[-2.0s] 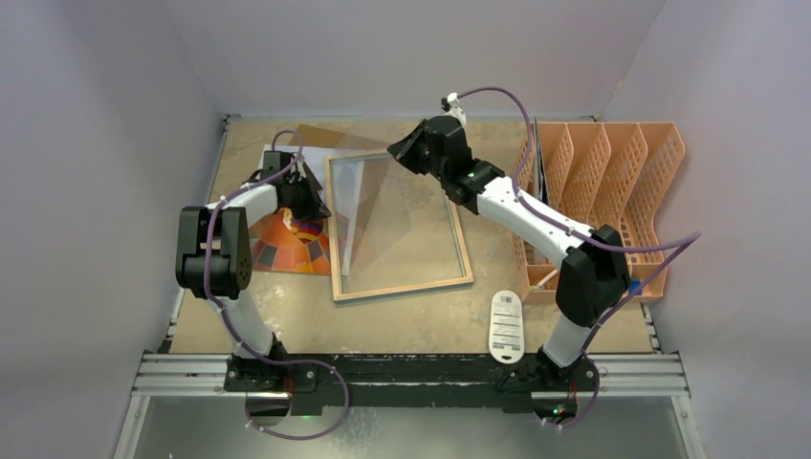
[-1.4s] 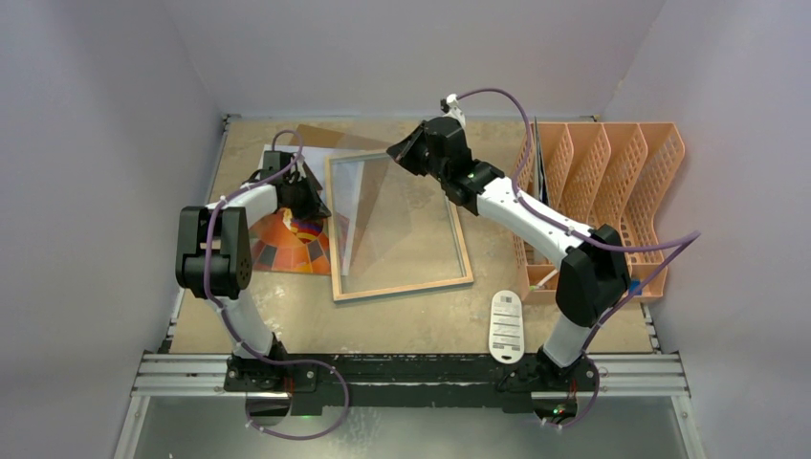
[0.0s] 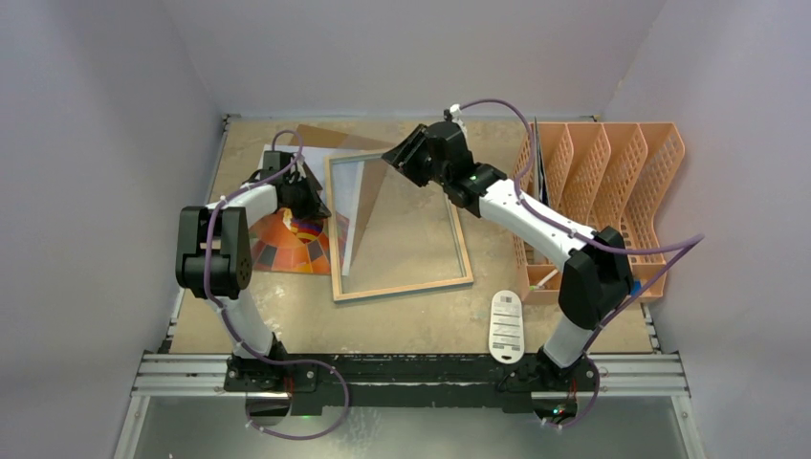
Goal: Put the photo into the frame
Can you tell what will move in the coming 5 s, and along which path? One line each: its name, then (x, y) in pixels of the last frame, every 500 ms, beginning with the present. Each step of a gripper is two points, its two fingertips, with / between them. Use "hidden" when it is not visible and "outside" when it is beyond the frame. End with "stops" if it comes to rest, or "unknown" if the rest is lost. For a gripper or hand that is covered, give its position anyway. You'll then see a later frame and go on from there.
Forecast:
robot's right gripper: (385, 157)/(396, 166) (390, 173)/(398, 177) (389, 173)/(398, 176) (391, 175)/(391, 175) (384, 171)/(384, 171) (388, 170)/(388, 170) (404, 168)/(404, 168) (409, 178)/(409, 178) (409, 168)/(409, 168) (397, 172)/(397, 172) (399, 172)/(399, 172)

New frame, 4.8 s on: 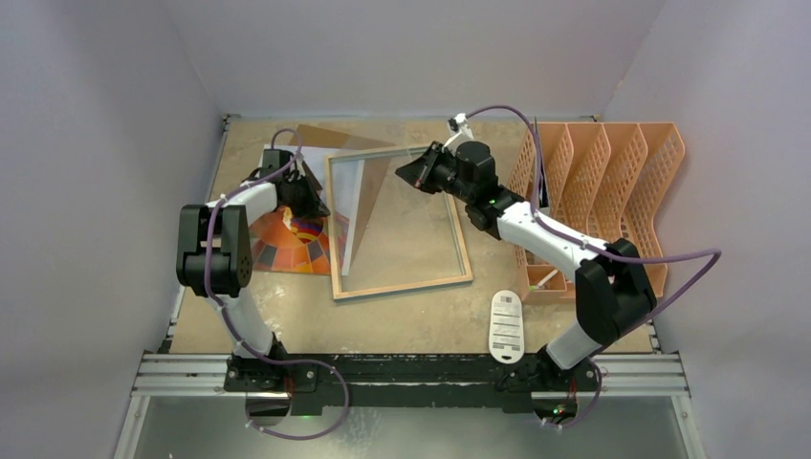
robot's right gripper: (397, 172)/(397, 172) (398, 172)/(398, 172) (400, 172)/(400, 172) (401, 184)/(410, 188) (402, 192)/(411, 195) (406, 196)/(418, 198) (409, 195)/(424, 196) (410, 199)/(421, 198) (416, 203)/(422, 203) (417, 196)/(420, 196) (419, 190)/(421, 190)

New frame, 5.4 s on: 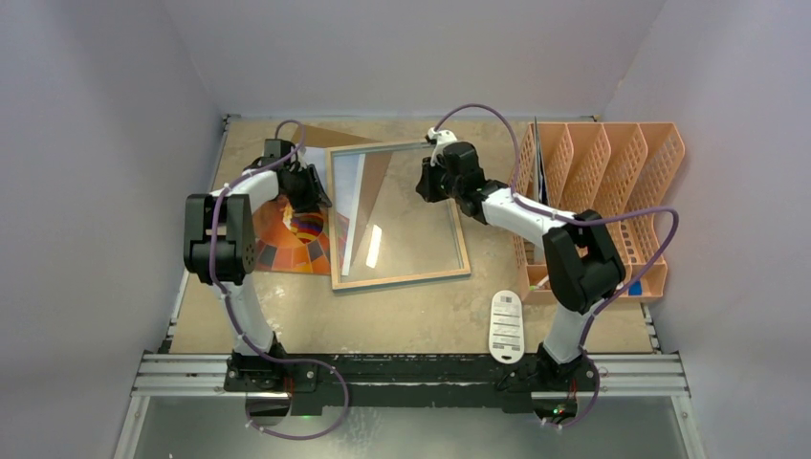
robot's right gripper: (416, 189)/(418, 188) (414, 195)/(416, 194) (404, 196)/(410, 196) (406, 202)/(420, 203) (410, 204)/(423, 205) (412, 205)/(421, 205) (412, 207)/(421, 208) (413, 208)/(421, 209) (410, 203)/(427, 204) (426, 192)/(448, 195) (416, 184)/(437, 185)

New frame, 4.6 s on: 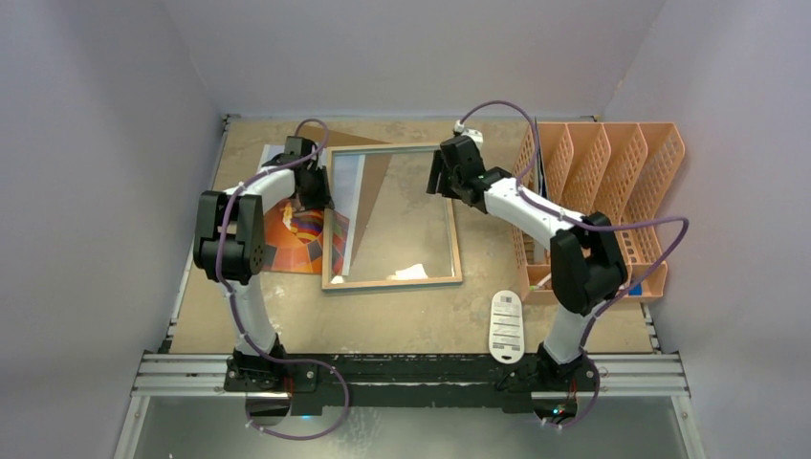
robot's left gripper: (325, 208)/(331, 207) (327, 208)/(334, 206) (314, 193)/(333, 189) (281, 206)/(294, 198) (291, 215)/(302, 207) (290, 226)/(298, 220) (290, 225)/(298, 220) (288, 222)/(296, 217) (270, 188)/(283, 182) (251, 187)/(268, 178) (247, 176)/(265, 168)
robot's right gripper: (432, 185)/(455, 189) (411, 190)/(430, 190) (360, 206)/(380, 202) (314, 205)/(332, 199) (313, 195)/(328, 188) (318, 202)/(331, 195) (319, 210)/(335, 201) (331, 207)/(334, 205) (340, 210)/(343, 209) (342, 214)/(346, 213) (330, 208)/(348, 206)

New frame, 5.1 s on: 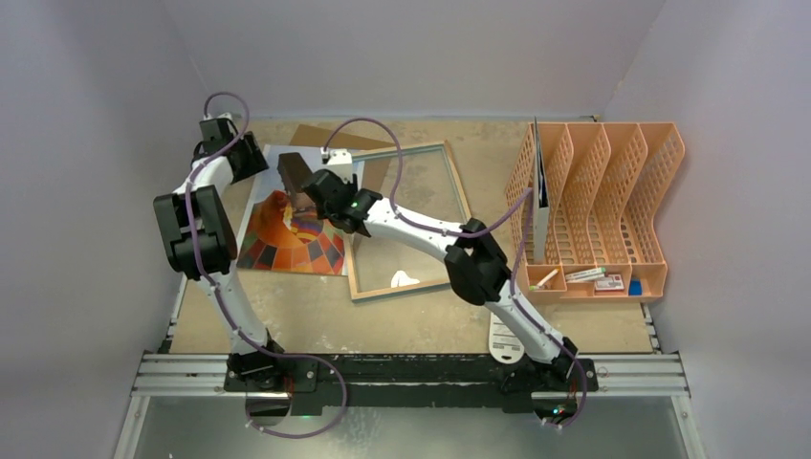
hot-air balloon photo: (304, 210) (304, 210) (304, 209) (307, 207) (307, 208) (307, 208) (307, 208) (292, 197) (267, 167) (279, 148) (303, 142)
robot's left gripper: (248, 175)/(266, 167) (250, 179)/(266, 171) (259, 177)/(267, 170) (268, 175)/(273, 168) (264, 173)/(274, 165) (273, 172)/(276, 168) (272, 170)/(273, 169) (253, 153)/(253, 152) (227, 112)/(228, 111) (277, 86)/(278, 87) (285, 83)/(286, 84)
robot's right gripper: (327, 205)/(345, 203) (296, 217)/(312, 212) (294, 237)/(308, 231) (294, 237)/(309, 230) (294, 236)/(308, 230) (295, 236)/(308, 230) (295, 236)/(308, 230) (303, 208)/(323, 201) (301, 153)/(333, 143) (314, 125)/(350, 111) (391, 61)/(429, 34)

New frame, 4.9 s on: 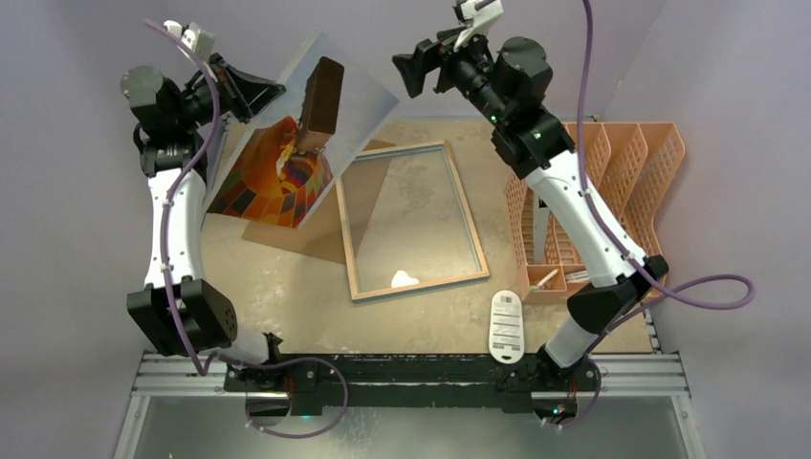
hot-air balloon photo: (299, 141) (318, 150) (324, 152) (325, 153) (344, 127) (367, 111) (369, 139) (353, 200) (363, 208) (365, 214) (365, 214)
robot's left gripper: (282, 84)/(283, 85) (299, 90)/(300, 92) (304, 101)/(305, 103) (304, 96)/(304, 97) (264, 65)/(294, 79) (207, 76)/(247, 63) (258, 165)/(279, 139) (283, 209)/(297, 178) (291, 243)/(302, 209) (304, 232)/(308, 210) (314, 227)/(315, 218)
robot's right gripper: (393, 57)/(432, 35) (382, 85)/(410, 47) (371, 123)/(381, 84) (378, 116)/(378, 115) (398, 98)/(398, 98) (438, 57)/(438, 57) (388, 164)/(388, 164) (362, 230)/(362, 230) (357, 232)/(357, 232) (359, 247)/(359, 247) (358, 248)/(358, 248)

